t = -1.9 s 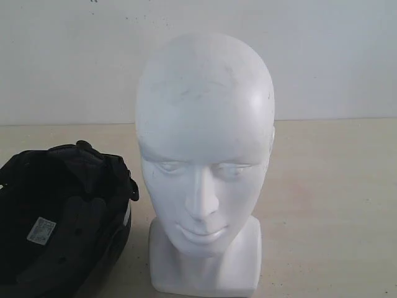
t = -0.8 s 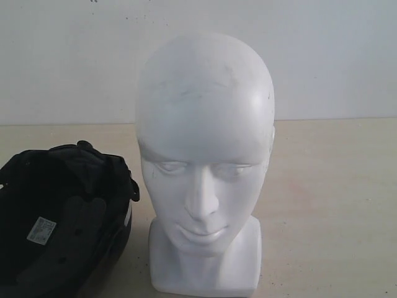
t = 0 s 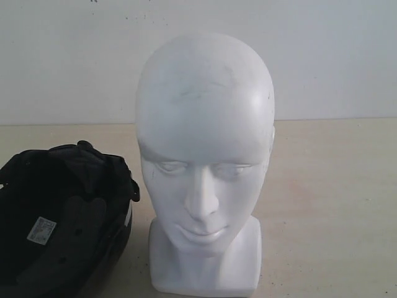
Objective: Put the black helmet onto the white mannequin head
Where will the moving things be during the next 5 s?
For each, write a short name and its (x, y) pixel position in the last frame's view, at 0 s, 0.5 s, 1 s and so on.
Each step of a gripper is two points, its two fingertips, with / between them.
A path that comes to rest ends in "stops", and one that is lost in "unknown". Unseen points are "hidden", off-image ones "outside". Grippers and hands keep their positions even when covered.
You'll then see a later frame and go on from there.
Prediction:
black helmet with tinted visor: (59, 222) (59, 222) (59, 222) (59, 222) (59, 222) (59, 222) (59, 222) (59, 222) (58, 222) (53, 218) (40, 201)
left gripper: outside outside outside (20, 199)/(14, 222) (53, 224)/(47, 245) (59, 241)/(46, 255) (101, 249)/(79, 252) (129, 260)/(101, 249) (129, 259)/(106, 244) (118, 231)/(105, 223) (85, 209)/(74, 203)

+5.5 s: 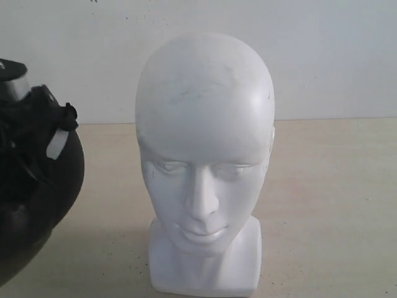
black helmet with tinted visor: (25, 181) (14, 124) (11, 74) hidden hidden hidden hidden (68, 9) (105, 13) (160, 17) (228, 19)

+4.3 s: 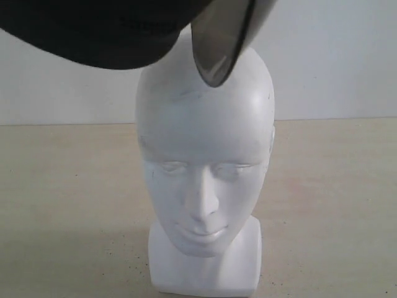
black helmet with tinted visor: (133, 16) (201, 18) (269, 21) (285, 26) (283, 32) (280, 34) (277, 39) (266, 47) (255, 57) (243, 70) (231, 85)
left gripper: outside outside outside outside outside outside (158, 0)/(163, 3) (148, 0)/(154, 8) (140, 2)/(146, 19) (131, 15)/(138, 38) (123, 46)/(131, 69)

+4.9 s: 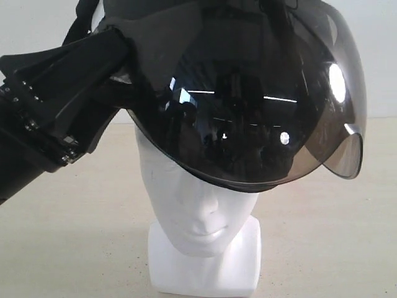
black helmet with tinted visor: (233, 82) (226, 96) (221, 109) (223, 111) stops
left gripper: (124, 39)/(131, 62) (120, 75)/(128, 97) (114, 108)/(123, 129) (103, 129)/(110, 149) (90, 130)/(96, 151) (71, 57)/(75, 85) (67, 25)/(71, 44) (90, 49)/(92, 63) (105, 76)/(106, 87) (114, 105)/(114, 115) (117, 133)/(117, 143)

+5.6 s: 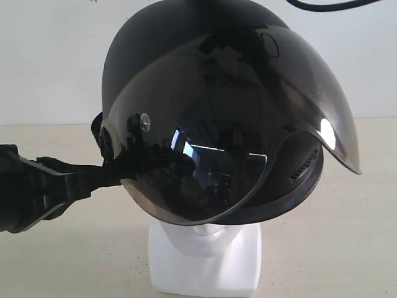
black helmet with tinted visor: (220, 110) (219, 110) (218, 110) (218, 110) (218, 110) (218, 110) (218, 110) (198, 107) (201, 107) stops
left gripper: (119, 170)/(119, 180) (96, 151)/(96, 164) (12, 110)/(12, 127) outside (2, 64)/(5, 85) (55, 85)/(56, 102) (97, 95)/(97, 110) (84, 84)/(82, 101) (53, 41)/(53, 59) (27, 6)/(30, 26) outside
right gripper: (195, 2)/(208, 10) (195, 2)/(208, 10) (198, 1)/(211, 7) outside outside outside (323, 66)/(330, 86) (305, 83)/(311, 104) (329, 64)/(336, 83) (347, 49)/(356, 67) outside

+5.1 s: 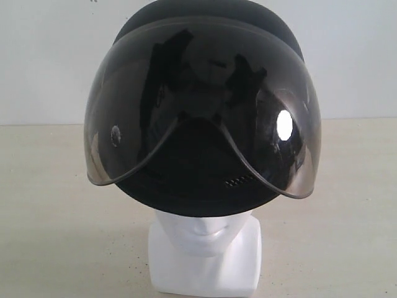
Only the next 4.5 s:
black helmet with tinted visor: (203, 107) (203, 107) (203, 107) (203, 108) (204, 109) (204, 113) (205, 116) stops
right gripper: outside outside (221, 1)/(227, 6) (185, 5)/(195, 18) (181, 7)/(191, 20) (172, 23)/(186, 38) (162, 40)/(179, 57) (163, 47)/(178, 64) (169, 48)/(184, 66) (167, 57)/(182, 75)

